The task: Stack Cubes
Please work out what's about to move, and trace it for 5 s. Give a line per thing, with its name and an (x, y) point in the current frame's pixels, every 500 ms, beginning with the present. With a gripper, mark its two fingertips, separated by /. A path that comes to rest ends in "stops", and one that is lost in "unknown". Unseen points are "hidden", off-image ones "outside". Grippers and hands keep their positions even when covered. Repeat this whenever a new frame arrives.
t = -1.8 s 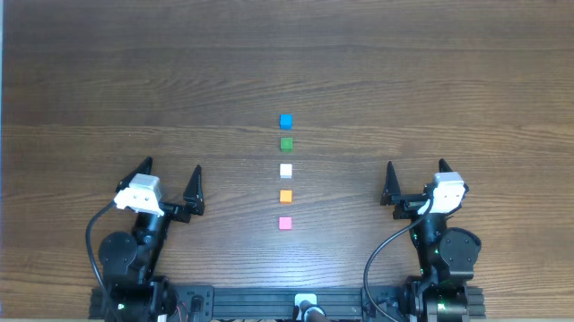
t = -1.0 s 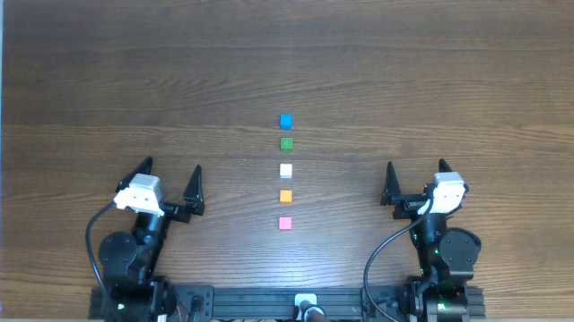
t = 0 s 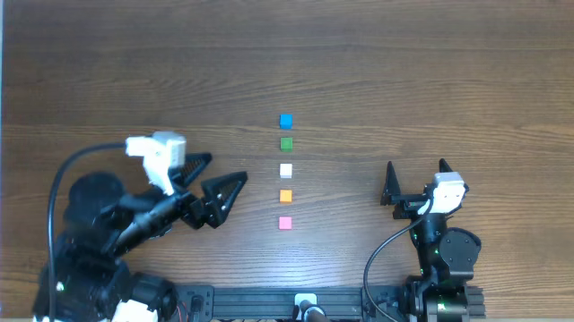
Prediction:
robot's left gripper: (211, 153)/(244, 172) (265, 198)/(306, 196) (266, 227)/(307, 223) (269, 227)/(301, 223) (278, 225)/(300, 224) (285, 224)/(293, 224) (287, 188)/(296, 187) (282, 170)/(291, 169) stops

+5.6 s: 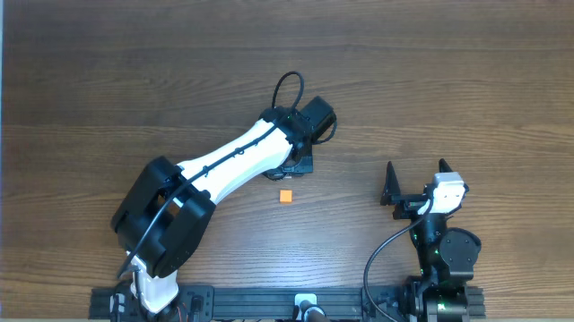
robot's left gripper: (283, 168)/(292, 168) (283, 169)/(293, 169) (273, 170)/(304, 169) (278, 202)/(310, 202) (282, 202)/(296, 201) (284, 202)/(292, 201) (290, 161)/(299, 160) (284, 165)/(292, 164) stops

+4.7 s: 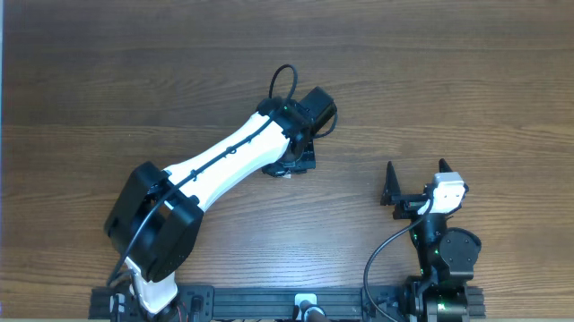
robot's left gripper: (286, 168)/(295, 167) (286, 168)/(295, 167) (286, 168)/(295, 167) (286, 168)/(294, 167) (284, 169)/(293, 168) (284, 169)/(293, 168) (284, 168)/(293, 168) (284, 168)/(293, 168) (284, 168)/(293, 168) (281, 169)/(297, 168) (266, 164)/(308, 157)

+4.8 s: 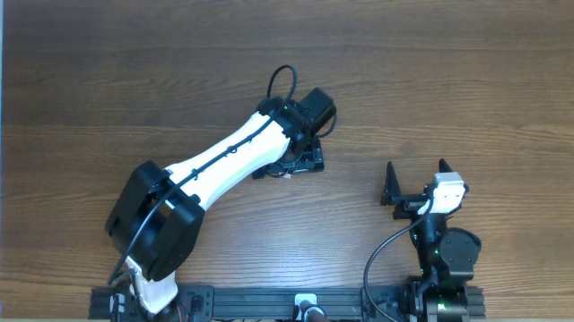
robot's left gripper: (268, 171)/(309, 166) (213, 96)/(253, 73) (86, 54)/(135, 41) (98, 140)/(150, 144) (137, 152)/(185, 161) (146, 152)/(194, 162) (153, 158)/(199, 168) stops
robot's right gripper: (391, 163)/(438, 159) (391, 163)/(438, 159) (391, 163)/(438, 159) (391, 163)/(438, 159) (391, 163)/(438, 159) (391, 163)/(438, 159) (391, 163)/(438, 159) (393, 159)/(440, 156) (413, 142)/(468, 140) (392, 72)/(439, 80) (295, 108)/(338, 112)

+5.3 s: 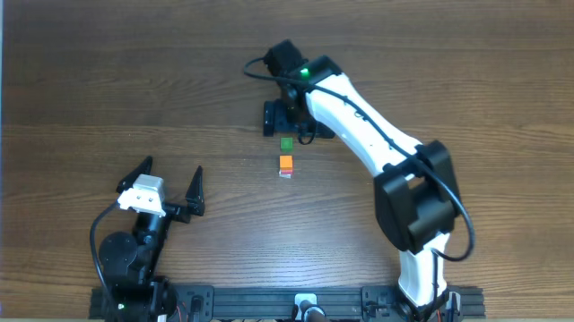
robot's right gripper: (274, 131)/(315, 133) (269, 140)/(307, 139) (274, 145)/(305, 142) (281, 145)/(296, 144) (283, 143)/(290, 142) (285, 135)/(292, 134) (279, 151)/(286, 150) (280, 157)/(287, 156) stops

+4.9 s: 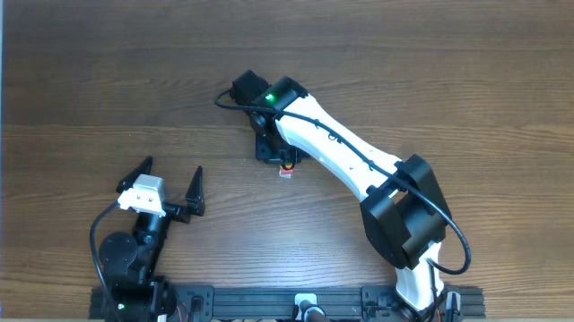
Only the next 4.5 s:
robot's right gripper: (283, 157)/(289, 157) (283, 159)/(290, 158) (276, 160)/(299, 159) (269, 152)/(307, 151) (266, 113)/(304, 111) (272, 122)/(304, 120) (275, 120)/(305, 118) (280, 122)/(300, 121) (285, 122)/(292, 121) (287, 121)/(293, 121)

